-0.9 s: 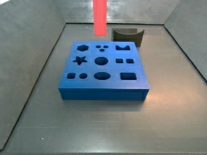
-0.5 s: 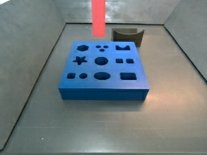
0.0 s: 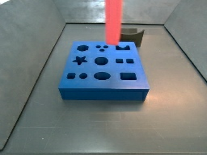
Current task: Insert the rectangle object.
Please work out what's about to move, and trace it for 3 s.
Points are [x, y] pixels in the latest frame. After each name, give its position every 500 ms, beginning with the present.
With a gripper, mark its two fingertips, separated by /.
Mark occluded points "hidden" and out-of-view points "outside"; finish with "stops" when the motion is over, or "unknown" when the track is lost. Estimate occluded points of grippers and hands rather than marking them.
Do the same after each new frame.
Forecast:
red rectangular peg: [114, 17] [119, 18] [121, 20] [123, 23] [127, 33] [131, 48] [133, 52]
gripper: outside outside outside outside [126, 16]/[123, 10] [131, 42]/[130, 34] [134, 43]/[133, 34]

